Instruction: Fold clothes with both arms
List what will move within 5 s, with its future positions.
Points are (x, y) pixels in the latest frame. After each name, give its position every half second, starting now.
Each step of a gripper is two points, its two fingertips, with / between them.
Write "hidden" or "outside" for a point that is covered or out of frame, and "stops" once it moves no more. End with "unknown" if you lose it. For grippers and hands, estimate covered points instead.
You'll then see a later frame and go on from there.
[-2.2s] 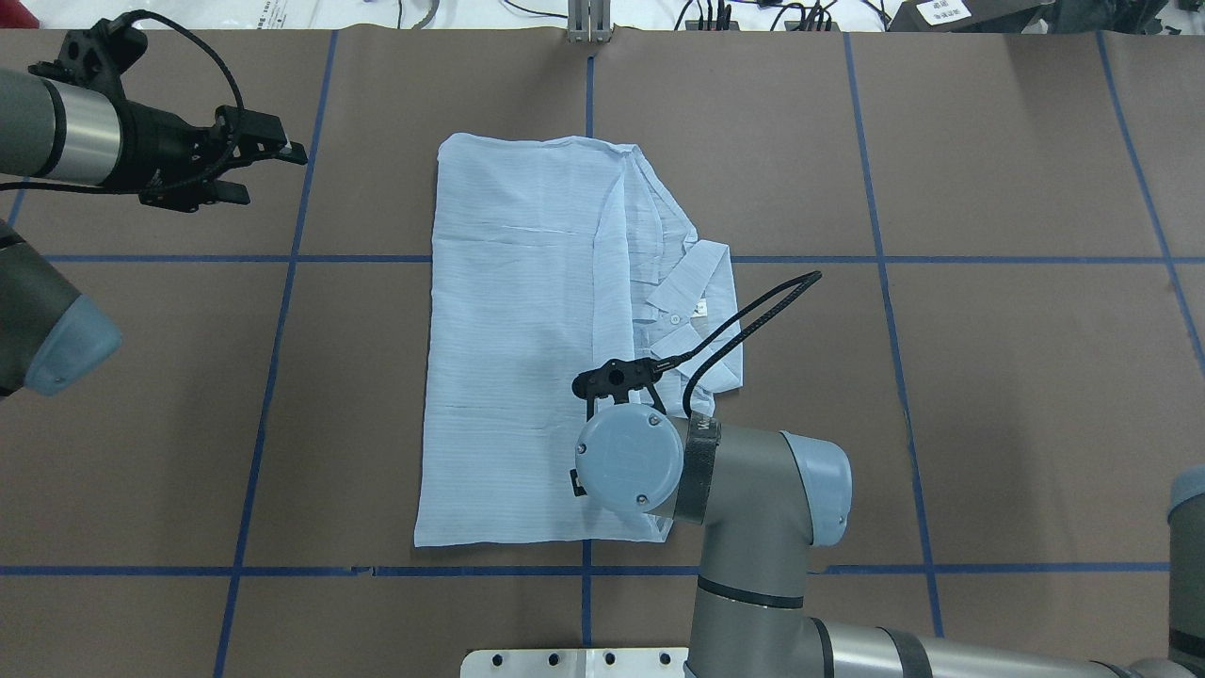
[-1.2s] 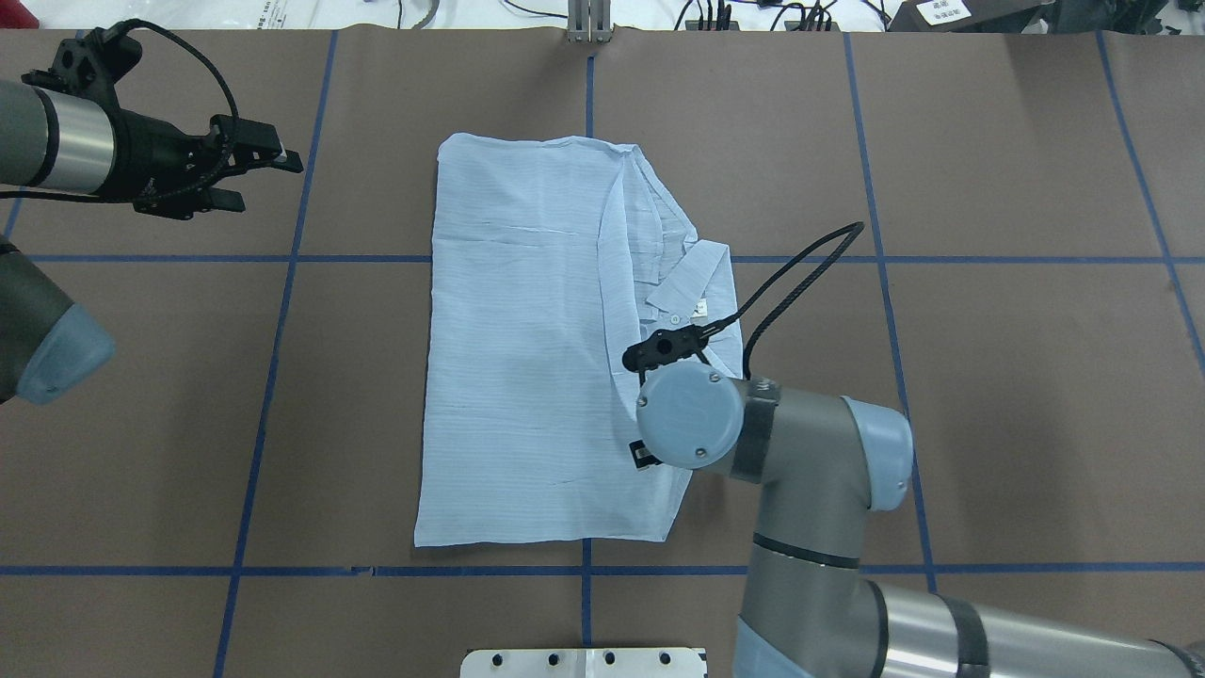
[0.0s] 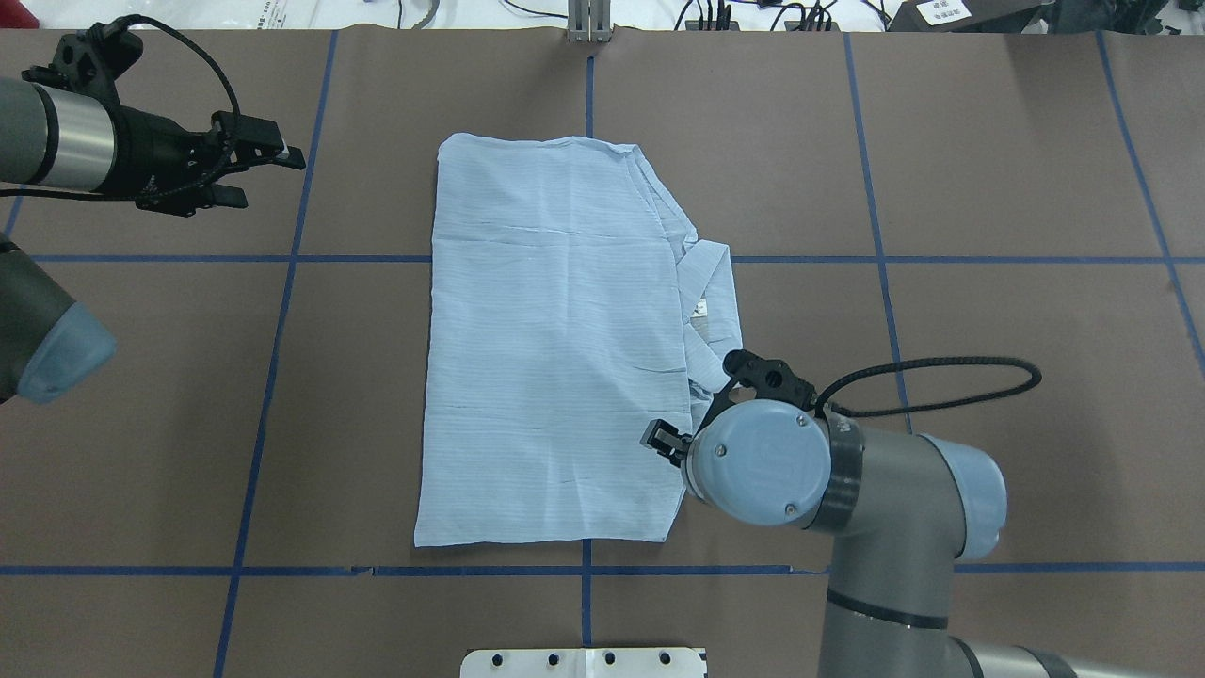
robot's left gripper: (248, 197)/(301, 162) (247, 195)/(301, 163) (248, 192)/(302, 160) (249, 191)/(302, 158) (249, 191)/(302, 158) (249, 190)/(303, 157) (274, 225)/(327, 186) (327, 365)/(380, 324) (391, 488)/(440, 439) (404, 540)/(457, 494) (415, 547)/(459, 507)
robot's right gripper: (671, 450)/(740, 487) (641, 477)/(684, 541) (636, 475)/(665, 544) (636, 472)/(660, 531) (633, 476)/(653, 524) (641, 501)/(642, 502) stops

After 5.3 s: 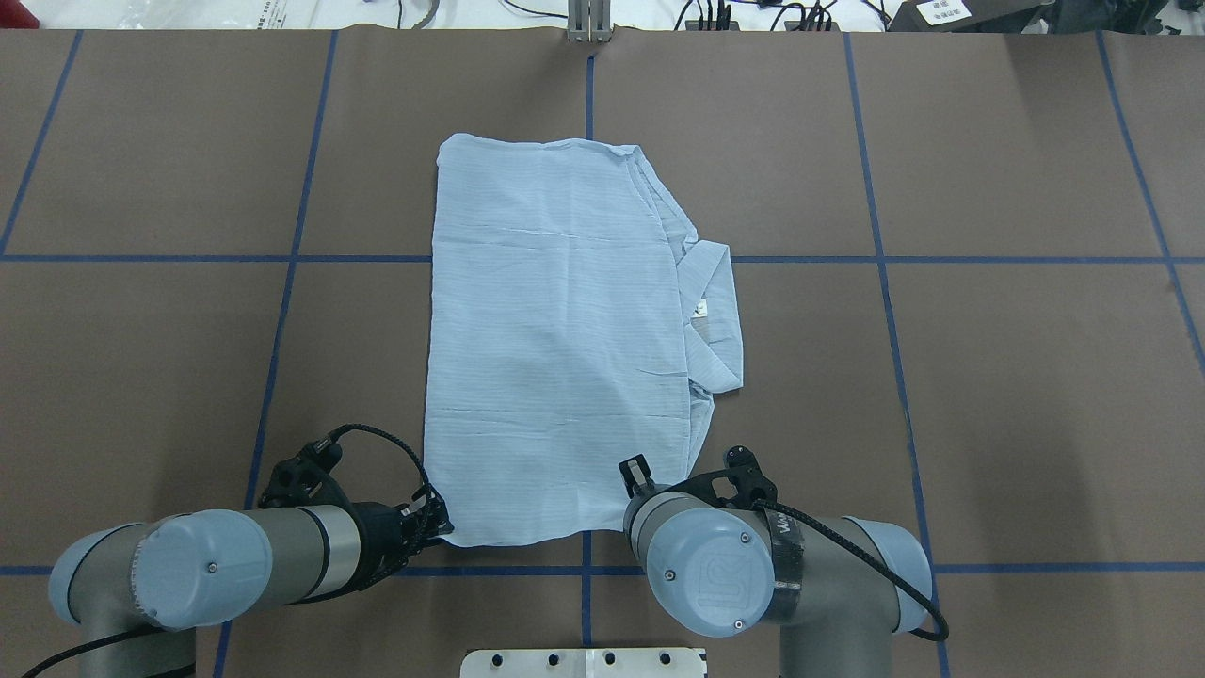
light blue shirt: (563, 343) (568, 368) (572, 389) (571, 361) (571, 333) (569, 314) (569, 302) stops
robot's left gripper: (436, 535)/(451, 519) (455, 526)/(455, 526) (455, 540)/(456, 539) (480, 400)/(481, 399) (471, 269)/(472, 268) (475, 201)/(476, 201) (450, 189)/(455, 185) (397, 175)/(441, 142) (291, 160)/(344, 140) (80, 144)/(136, 153) outside
robot's right gripper: (641, 504)/(641, 505) (641, 508)/(641, 509) (656, 523)/(657, 524) (655, 396)/(655, 397) (629, 275)/(629, 276) (619, 223)/(619, 223) (630, 202)/(635, 209) (659, 129)/(698, 169) (763, 138)/(819, 172) (1000, 148)/(1066, 165) (1187, 222)/outside

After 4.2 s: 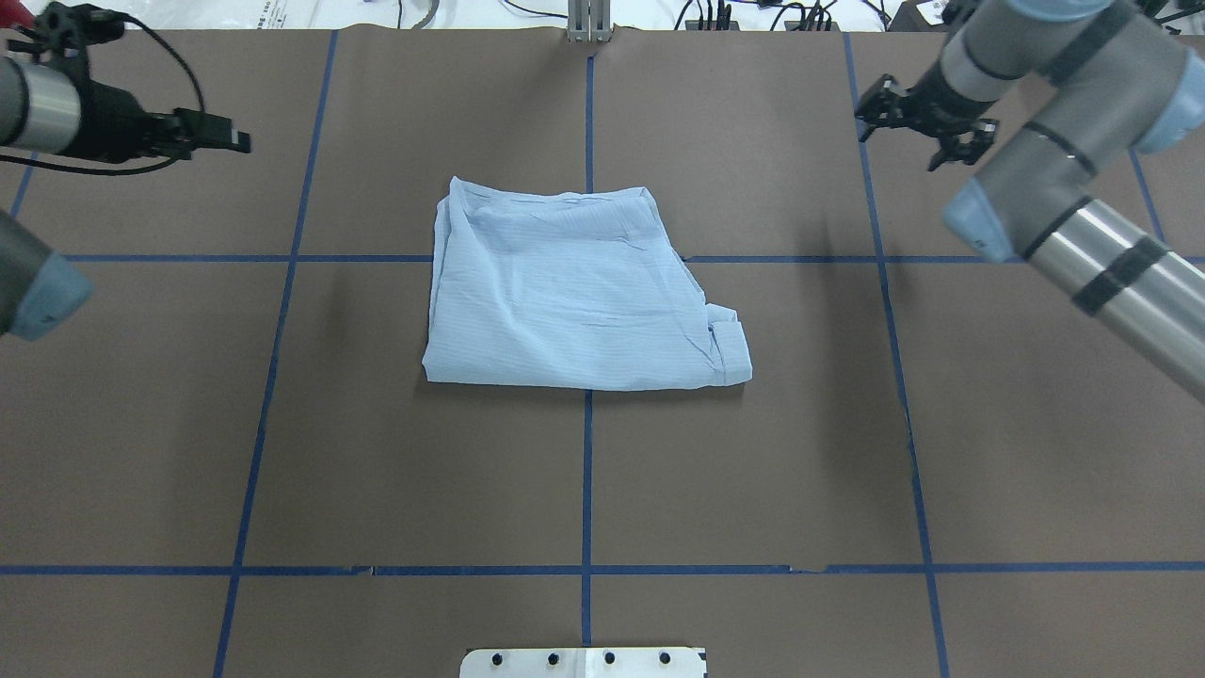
robot's left gripper: (194, 151)/(248, 146) outside/(46, 175) outside outside outside outside outside stops
robot's right gripper: (868, 139)/(930, 165) (1119, 181)/(1188, 188) outside outside outside outside (1200, 183)/outside (1198, 189)/outside stops

